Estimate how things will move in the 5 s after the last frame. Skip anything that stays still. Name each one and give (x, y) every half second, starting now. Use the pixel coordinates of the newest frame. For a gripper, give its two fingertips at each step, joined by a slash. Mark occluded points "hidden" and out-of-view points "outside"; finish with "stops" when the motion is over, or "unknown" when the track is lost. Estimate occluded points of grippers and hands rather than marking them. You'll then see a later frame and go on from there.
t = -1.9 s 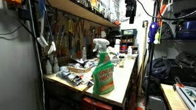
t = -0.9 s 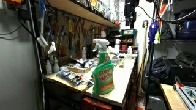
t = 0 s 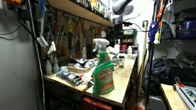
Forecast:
gripper: (121, 42)/(118, 44) (121, 47)/(116, 48) (119, 48)/(115, 48) (122, 50)/(122, 50) (124, 51)/(126, 50) (119, 50)/(122, 50) (114, 51)/(118, 53) (114, 53)/(118, 55) (113, 55)/(117, 57) (112, 57)/(114, 58) (113, 55)/(114, 56)

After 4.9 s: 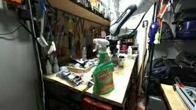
grey scoop: (115, 57) (117, 53) (120, 51) (116, 51) (112, 53) (114, 54) (112, 56) hidden hidden hidden hidden
clear jar with black lid: (121, 61) (121, 61) (122, 61) (125, 67) (125, 69) (125, 69) (126, 69) stops
gripper: (112, 55)/(114, 57) (115, 51)/(117, 52) (118, 49)/(121, 50) (115, 49)/(118, 49) (107, 50)/(110, 52) (111, 52)/(114, 54) (109, 55)/(112, 56) (107, 58)/(110, 59) (105, 59)/(110, 60) (108, 52)/(114, 54) (120, 48)/(126, 51)

